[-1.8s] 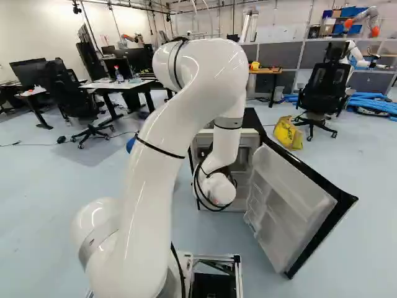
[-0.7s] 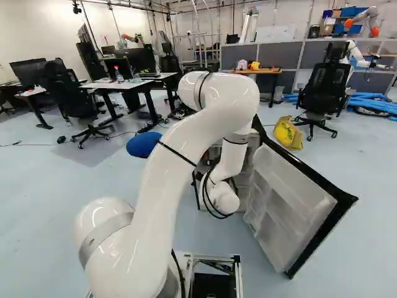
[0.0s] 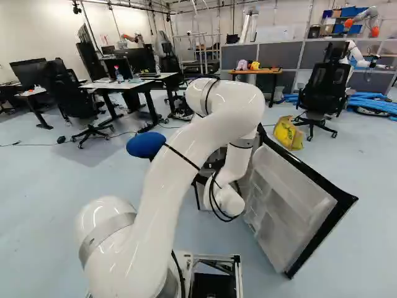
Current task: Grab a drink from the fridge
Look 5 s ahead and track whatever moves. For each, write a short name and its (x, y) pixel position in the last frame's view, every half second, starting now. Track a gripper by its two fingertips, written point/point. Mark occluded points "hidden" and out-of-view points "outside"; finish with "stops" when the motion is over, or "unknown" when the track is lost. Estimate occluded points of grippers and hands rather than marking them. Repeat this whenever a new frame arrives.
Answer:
gripper: (207, 172)/(227, 172) (209, 169)/(229, 169) (211, 166)/(230, 166) (210, 163)/(228, 163) (209, 160)/(227, 160) stops

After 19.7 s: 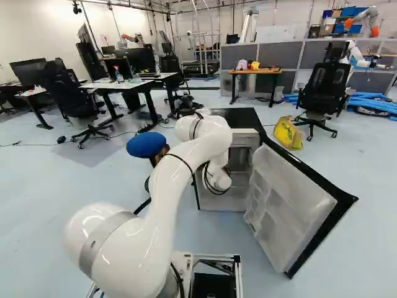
gripper: (209, 155)/(217, 155) (210, 156)/(219, 156) (211, 158)/(220, 158) (212, 160)/(222, 160) (214, 162)/(223, 162) (215, 164)/(225, 164) (218, 168)/(229, 168) (223, 169)/(234, 169) (222, 166)/(233, 166) (221, 161)/(232, 161) (220, 156)/(231, 156)

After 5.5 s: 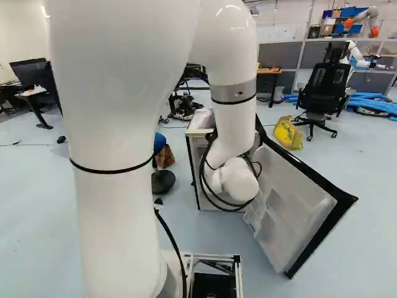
gripper: (219, 151)/(231, 151) (220, 144)/(232, 144) (222, 137)/(234, 137) (225, 131)/(237, 131) (227, 126)/(239, 126) (228, 120)/(240, 120) (229, 116)/(240, 116) (228, 113)/(240, 113) (228, 110)/(239, 110) (229, 107)/(240, 108) (230, 106)/(240, 106)

